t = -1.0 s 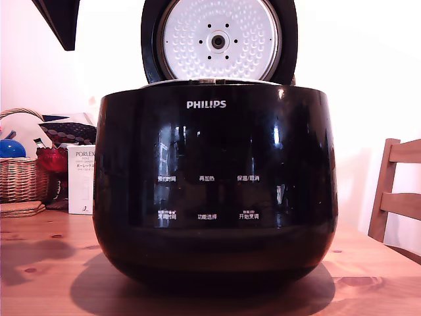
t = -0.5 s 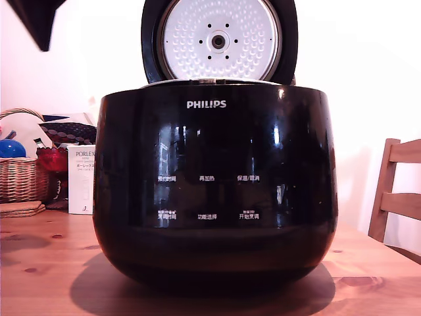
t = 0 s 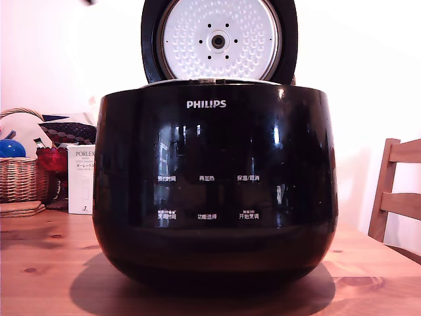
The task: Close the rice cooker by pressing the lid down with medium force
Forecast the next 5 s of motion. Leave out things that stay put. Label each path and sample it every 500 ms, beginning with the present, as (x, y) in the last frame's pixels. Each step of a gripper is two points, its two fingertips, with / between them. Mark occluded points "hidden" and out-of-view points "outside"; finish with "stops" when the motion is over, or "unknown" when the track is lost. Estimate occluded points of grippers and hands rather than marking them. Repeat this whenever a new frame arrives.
black rice cooker lid: (219, 38) (219, 38) (218, 38) (218, 38) (216, 38) (214, 38) (213, 39) (213, 42) (213, 45) (214, 50) (214, 55)
black robot gripper: (87, 5)/(91, 5) outside outside outside outside (164, 10)/(171, 3) (164, 13)/(171, 6) (164, 17)/(172, 11) (164, 23)/(171, 17) (160, 35)/(167, 28) (156, 46)/(162, 40)

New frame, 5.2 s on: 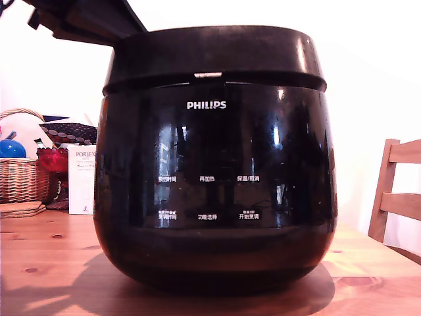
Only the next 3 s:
black robot gripper: (155, 51)/(160, 45) (165, 54)/(172, 48) (174, 55)/(181, 50) (174, 57)/(182, 52) (174, 59)/(181, 54) (171, 57)/(178, 53) outside

